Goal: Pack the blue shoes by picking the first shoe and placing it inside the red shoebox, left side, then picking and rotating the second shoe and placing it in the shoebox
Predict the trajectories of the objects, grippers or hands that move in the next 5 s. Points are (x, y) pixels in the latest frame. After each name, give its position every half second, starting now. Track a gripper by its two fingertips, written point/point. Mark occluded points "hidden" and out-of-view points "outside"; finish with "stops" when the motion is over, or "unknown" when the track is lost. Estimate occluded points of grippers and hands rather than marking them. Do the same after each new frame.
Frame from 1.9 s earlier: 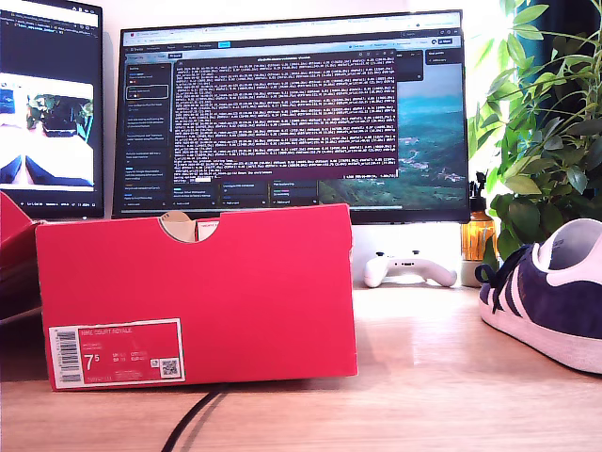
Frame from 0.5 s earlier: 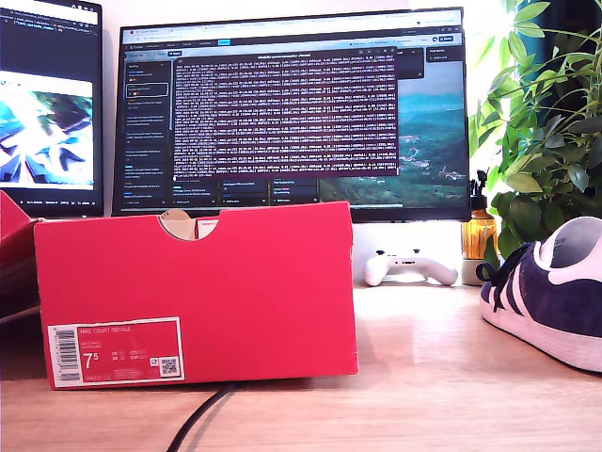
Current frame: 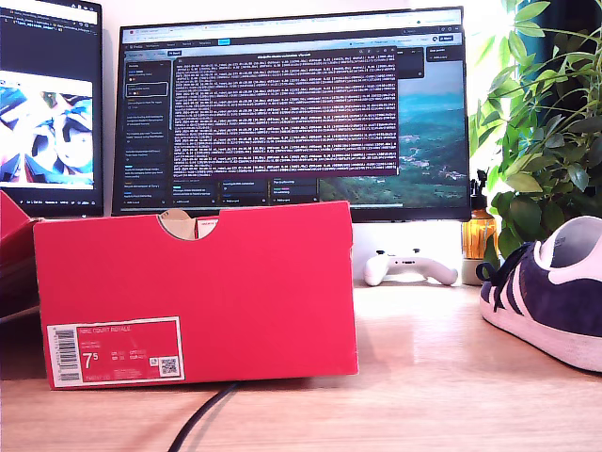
blue sneaker with white stripes: (555, 294) (555, 294) (555, 294) (549, 288) (534, 272) (519, 256) (415, 169) (318, 140) (258, 161) (205, 227) (196, 255)
right gripper: outside outside outside (539, 200)/(588, 206) (506, 218)/(550, 224) (472, 236)/(511, 241) (365, 166)/(399, 171) (270, 128)/(301, 139) (212, 141)/(244, 155) (158, 205)/(188, 219) (151, 227)/(183, 240)

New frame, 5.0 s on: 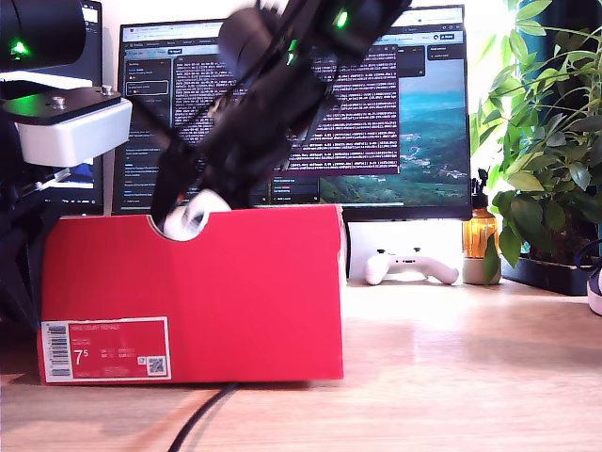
blue sneaker with white stripes: (196, 255) (182, 268) (183, 266) (177, 261) (172, 265) (191, 210) (176, 267) (171, 284) stops
red shoebox: (185, 296) (184, 297) (183, 297) (181, 294) (181, 291) (180, 287) (173, 292) stops
left gripper: (33, 331)/(41, 327) (31, 331)/(39, 328) (30, 331)/(38, 328) (27, 332)/(34, 328) (25, 332)/(33, 329) (24, 332)/(33, 329) (17, 334)/(25, 331) stops
right gripper: (151, 227)/(183, 240) (142, 244)/(173, 257) (148, 244)/(176, 256) (136, 239)/(167, 252) (118, 227)/(166, 250) (142, 183)/(178, 201) (121, 198)/(162, 207) (138, 212)/(182, 219) (172, 223)/(215, 230) (206, 233)/(247, 240) (201, 237)/(233, 244)

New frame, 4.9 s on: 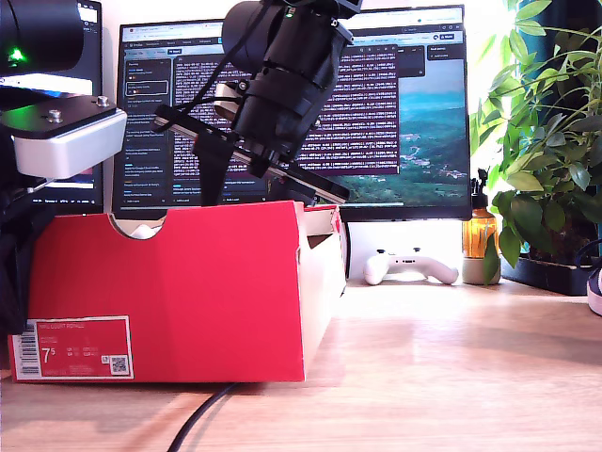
blue sneaker with white stripes: (171, 284) (171, 284) (168, 288) (166, 281) (163, 278) (160, 280) hidden hidden hidden hidden hidden
left gripper: (15, 334)/(24, 331) (16, 333)/(24, 331) (14, 332)/(23, 330) (14, 332)/(22, 330) (12, 332)/(20, 330) (9, 332)/(17, 330) (8, 333)/(17, 330) (9, 334)/(17, 331) (19, 334)/(29, 331) (34, 334)/(44, 330) (46, 333)/(56, 330)
right gripper: (204, 234)/(238, 240) (187, 252)/(211, 258) (181, 275)/(198, 279) (185, 266)/(199, 269) (187, 256)/(199, 258) (173, 245)/(193, 249) (158, 241)/(191, 246) (184, 202)/(214, 208) (243, 185)/(269, 191) (320, 192)/(347, 196) (393, 180)/(426, 182)

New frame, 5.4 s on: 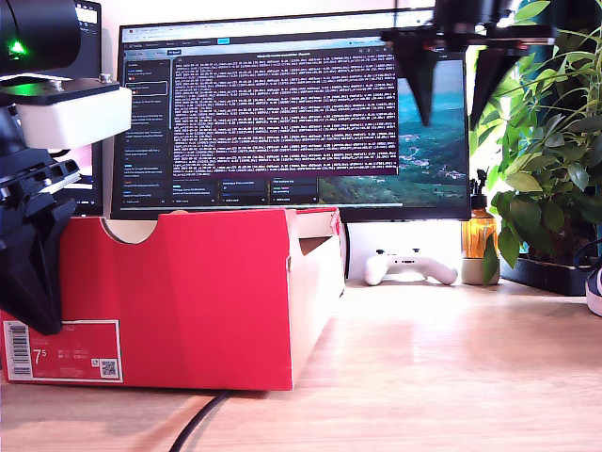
blue sneaker with white stripes: (600, 290) (600, 290) (600, 290) (600, 290) (600, 290) (600, 290) (599, 289) (582, 282) (529, 211) (468, 99) (417, 19)
right gripper: (425, 125)/(472, 128) (506, 142)/(553, 140) (573, 176)/(600, 169) (600, 212)/(600, 202) outside outside outside outside outside (555, 100)/(573, 104) (477, 37)/(493, 47)

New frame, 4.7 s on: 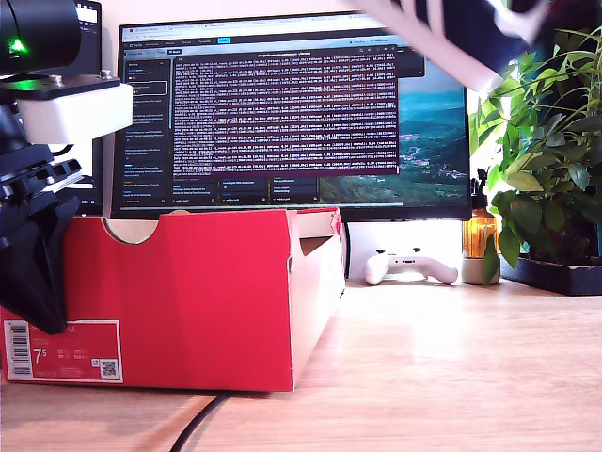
blue sneaker with white stripes: (442, 14) (400, 23) (334, 79) (291, 119) (273, 129) (267, 159) (269, 204) (262, 240) (257, 257) (250, 272) (246, 279)
left gripper: (55, 333)/(65, 330) (55, 333)/(66, 329) (43, 301)/(53, 298) (13, 268)/(24, 264) outside outside outside outside outside outside outside
right gripper: (509, 28)/(525, 38) (456, 43)/(471, 52) (395, 93)/(408, 102) (352, 117)/(364, 125) (327, 117)/(339, 124) (313, 145)/(325, 152) (307, 190)/(319, 196) (289, 226)/(301, 231) (281, 236)/(293, 241) (285, 234)/(295, 237) (290, 180)/(297, 183)

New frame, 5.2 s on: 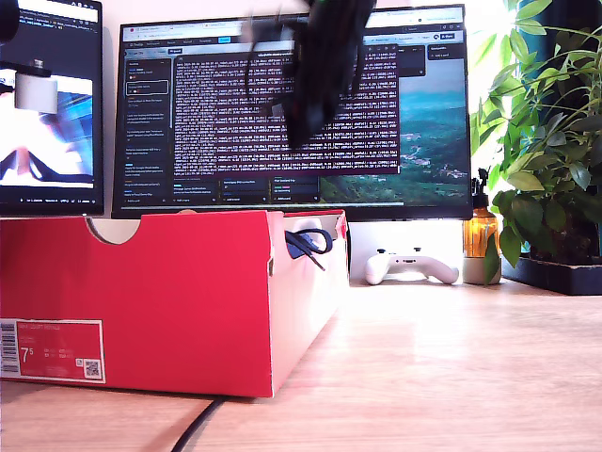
left gripper: outside outside outside outside (8, 82)/(13, 75) (59, 81)/(66, 75) (26, 116)/(32, 107) outside outside outside outside
right gripper: (291, 146)/(298, 148) (301, 113)/(307, 113) (323, 127)/(329, 128) (344, 109)/(350, 110) (358, 76)/(364, 77) (407, 95)/(413, 97) (503, 164)/(509, 166) (556, 209)/(561, 211) (600, 247)/(600, 249) outside outside

